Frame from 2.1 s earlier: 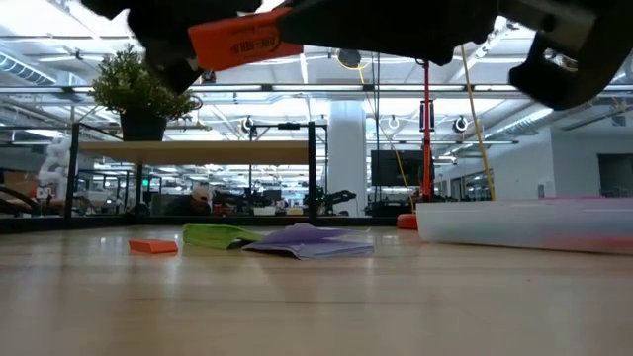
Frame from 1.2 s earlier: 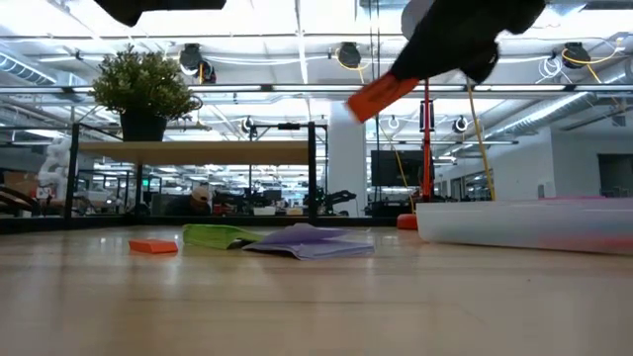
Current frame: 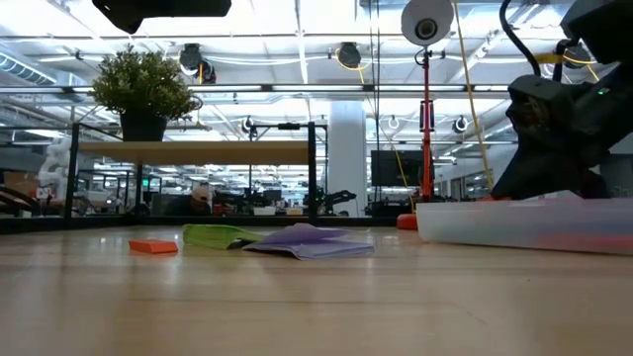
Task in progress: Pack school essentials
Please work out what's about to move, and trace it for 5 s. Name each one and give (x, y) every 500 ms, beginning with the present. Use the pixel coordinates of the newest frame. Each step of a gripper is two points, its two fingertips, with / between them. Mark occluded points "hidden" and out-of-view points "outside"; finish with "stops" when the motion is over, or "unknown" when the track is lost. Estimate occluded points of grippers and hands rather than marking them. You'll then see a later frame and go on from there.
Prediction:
orange eraser: (153, 246) (153, 246) (153, 246) (153, 246) (151, 244) (150, 237) (194, 220) (250, 144) (306, 67) (328, 22) (334, 11)
robot's left gripper: (231, 5)/outside (224, 26)/outside (171, 124)/(122, 115) (173, 213)/(129, 213) (160, 237)/(116, 249) (160, 243)/(126, 253) (169, 241)/(166, 242) (240, 151)/(238, 152) (302, 78)/(301, 78) (310, 43)/(309, 43) (316, 34)/(315, 33)
robot's right gripper: (493, 195)/(496, 198) (495, 195)/(506, 209) (470, 124)/(473, 143) (487, 76)/(476, 98) (493, 73)/(480, 95) (491, 69)/(479, 92) (491, 71)/(479, 94) (456, 85)/(447, 99) (403, 9)/(399, 14) outside/(364, 2) outside/(356, 3)

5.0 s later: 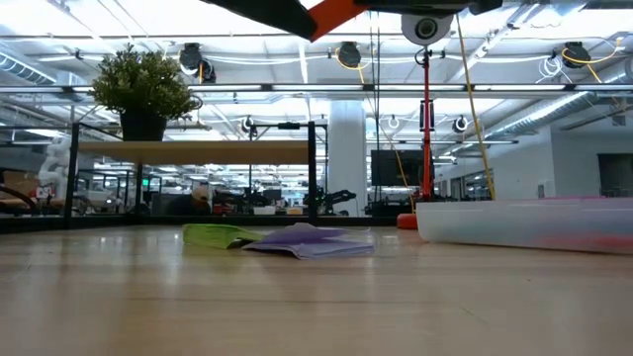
orange eraser: (334, 11) (341, 5) (441, 84) (473, 168) hidden hidden hidden hidden hidden hidden hidden
purple sticky note pad: (310, 242) (310, 242) (310, 242) (310, 242) (310, 242) (310, 242) (310, 242) (310, 242) (310, 242) (315, 243) (329, 244)
robot's left gripper: (316, 34)/(315, 33) (323, 26)/(317, 18) (304, 35)/(293, 19) (302, 37)/(293, 22) (302, 38)/(292, 24) (292, 50)/(281, 38) (269, 99)/(259, 91) (278, 175)/(264, 190) (297, 204)/(287, 227) (317, 234)/(308, 255) (326, 201)/(326, 202)
robot's right gripper: outside/(356, 3) outside (462, 63)/(460, 62) (484, 152)/(482, 150) (474, 200)/(471, 198) (495, 189)/(472, 173) (465, 97)/(452, 100) stops

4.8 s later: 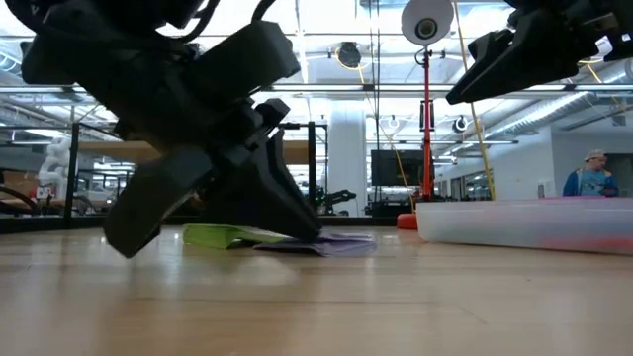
purple sticky note pad: (320, 243) (341, 245) (362, 246) (361, 246) (368, 231) (407, 158) (447, 84) (549, 75) (596, 138) (611, 154) (615, 102)
robot's left gripper: (320, 229)/(318, 235) (339, 106)/(339, 106) (328, 97)/(328, 97) (313, 118)/(313, 118) (312, 120)/(312, 120) (304, 128)/(304, 128) (276, 153)/(276, 153) (276, 149)/(276, 149) (280, 149)/(280, 150) stops
robot's right gripper: (462, 97)/(449, 100) (448, 78)/(436, 83) (452, 155)/(424, 148) (415, 247)/(386, 215) (394, 238)/(383, 225) (374, 163)/(374, 163) (443, 20)/(443, 20) (542, 12)/(542, 12) (602, 84)/(602, 84) outside (624, 60)/(624, 60)

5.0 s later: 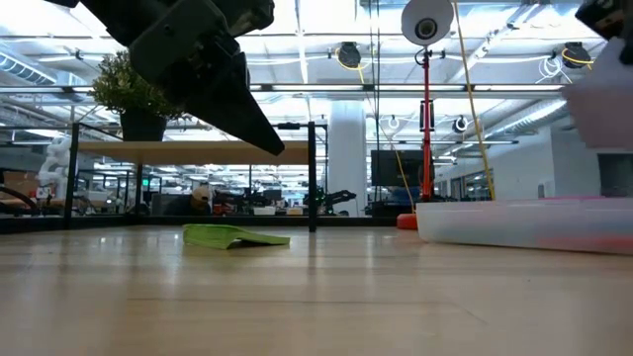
purple sticky note pad: (615, 102) (622, 141) (631, 131) (628, 135) (626, 138) (616, 145) (610, 205) (609, 205) (610, 207) (617, 202) (626, 201)
robot's right gripper: (624, 60)/(624, 60) outside outside outside outside outside outside/(629, 118) (535, 169)/(533, 169) (537, 216)/(537, 216) (563, 223)/(563, 223) (573, 201)/(573, 201)

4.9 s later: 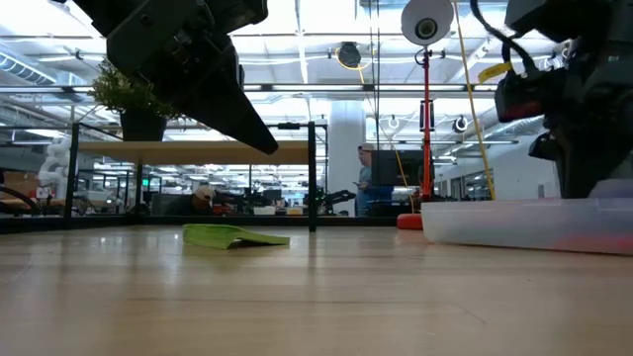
robot's left gripper: (277, 150)/(277, 150) (277, 150)/(276, 150) (278, 149)/(277, 149) (276, 148)/(275, 148) (282, 143)/(282, 143) (282, 142)/(282, 142) (283, 143)/(284, 143) (283, 143)/(284, 143) (277, 148)/(278, 148) (241, 128)/(242, 125) (214, 168)/(215, 174)
robot's right gripper: (569, 211)/(569, 211) outside outside outside (552, 193)/(552, 193) (544, 210)/(544, 210) (558, 226)/(558, 226) (570, 220)/(570, 220) (549, 168)/(549, 168) (475, 102)/(475, 102) (384, 125)/(384, 125)

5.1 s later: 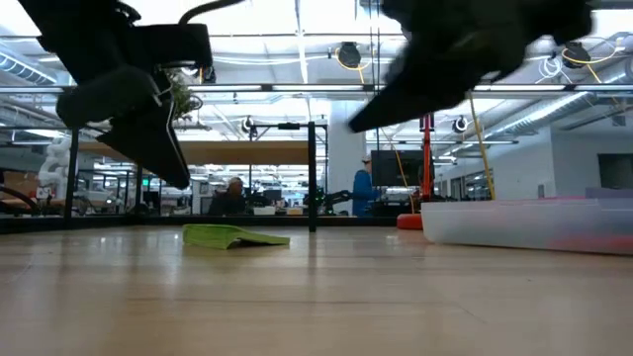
green sticky note pad: (232, 237) (232, 237) (235, 236) (238, 235) (240, 234) (261, 201) (282, 168) (301, 139) (332, 103) (408, 30) (474, 56)
robot's left gripper: (194, 177)/(193, 185) (167, 227)/(166, 231) (186, 234)/(186, 234) (191, 232)/(191, 233) (191, 233)/(191, 233) (184, 182)/(183, 183) (248, 96)/(243, 104) (284, 122)/(286, 136) (306, 109)/(306, 110) (386, 23)/(386, 24) (461, 46)/(461, 47)
robot's right gripper: (352, 128)/(352, 128) (247, 201)/(250, 193) (246, 239)/(244, 215) (248, 240)/(242, 221) (244, 230)/(244, 229) (248, 193)/(248, 193) (289, 138)/(289, 138) (306, 93)/(306, 93) (376, 67)/(372, 73) (532, 11)/(518, 21) (554, 1)/(548, 7)

